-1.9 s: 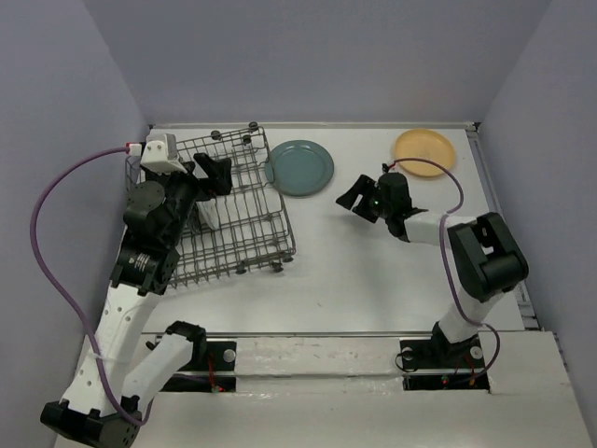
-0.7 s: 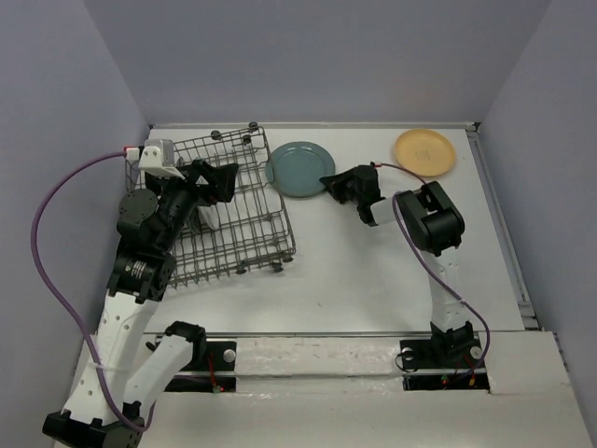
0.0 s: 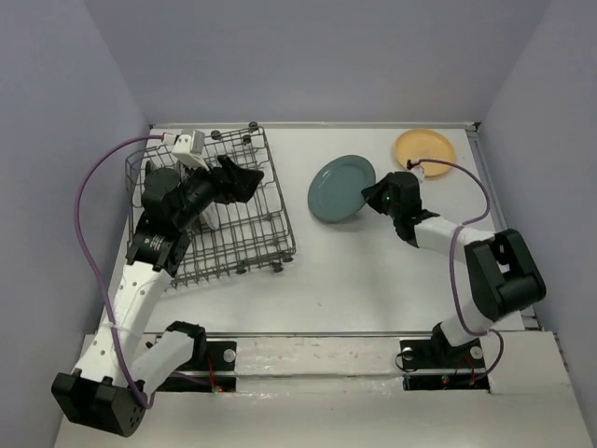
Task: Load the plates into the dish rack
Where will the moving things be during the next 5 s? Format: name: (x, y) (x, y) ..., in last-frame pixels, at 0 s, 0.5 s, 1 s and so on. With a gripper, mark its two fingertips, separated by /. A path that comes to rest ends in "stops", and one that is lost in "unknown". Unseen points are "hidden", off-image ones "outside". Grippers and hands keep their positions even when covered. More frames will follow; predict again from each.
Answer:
teal plate: (341, 189) (339, 173) (317, 177) (295, 182) (283, 188) (223, 175) (217, 175) (218, 176) (215, 180) (214, 182) (228, 178)
robot's left gripper: (236, 169)/(262, 172) (254, 177)/(275, 179) (260, 182)/(279, 182) (274, 182)/(275, 182) (263, 186)/(266, 186) (207, 175)/(211, 174) (197, 182)/(201, 181) (203, 174)/(207, 173) (199, 176)/(203, 175) (195, 175)/(200, 174) (220, 166)/(224, 166)
robot's right gripper: (365, 190)/(366, 190) (367, 177)/(367, 178) (347, 171)/(347, 171) (327, 179)/(327, 180) (324, 183)/(324, 192) (342, 201)/(358, 204) (349, 203)/(367, 207) stops

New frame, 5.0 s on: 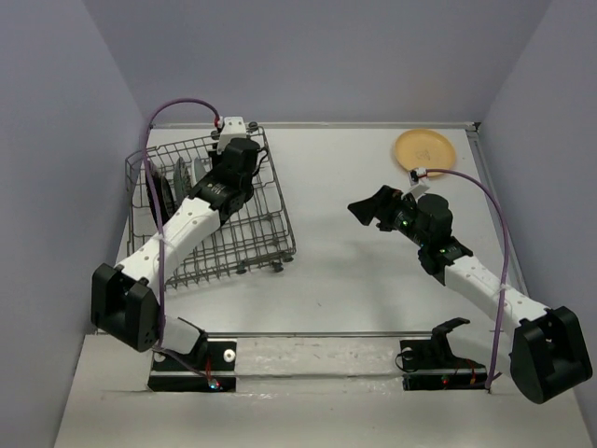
yellow plate: (424, 152) (424, 152) (424, 152) (424, 152) (424, 152) (424, 152) (424, 152) (427, 156) (430, 160) (362, 133) (250, 165)
robot's left gripper: (220, 167)/(224, 167) (215, 171)/(219, 170) (221, 180)/(225, 179) (215, 180)/(232, 178) (208, 173)/(235, 169) (217, 148)/(252, 144) (224, 204)/(255, 212) (221, 207)/(252, 217) (223, 208)/(253, 218) (210, 206)/(242, 213) (165, 212)/(199, 209)
robot's right gripper: (348, 205)/(367, 208) (348, 205)/(366, 208) (348, 206)/(366, 209) (348, 206)/(366, 209) (347, 206)/(366, 209) (351, 204)/(370, 209) (386, 184)/(396, 188) (399, 165)/(418, 166) (401, 166)/(401, 166) (348, 122)/(348, 122) (258, 167)/(258, 167)

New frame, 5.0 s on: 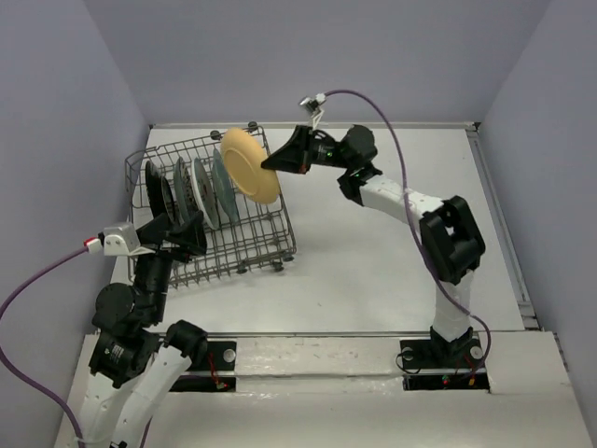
yellow plate: (250, 165) (253, 169) (255, 172) (259, 175) (257, 176) (247, 176) (253, 181) stops
robot's right gripper: (261, 161)/(261, 161) (257, 177)/(257, 177) (260, 167)/(260, 167) (261, 171)/(261, 171) (261, 165)/(261, 165) (252, 169)/(252, 169) (255, 173)/(256, 173) (255, 179)/(257, 179) (254, 177)/(271, 179) (293, 194)/(313, 188) (350, 222)/(373, 214)

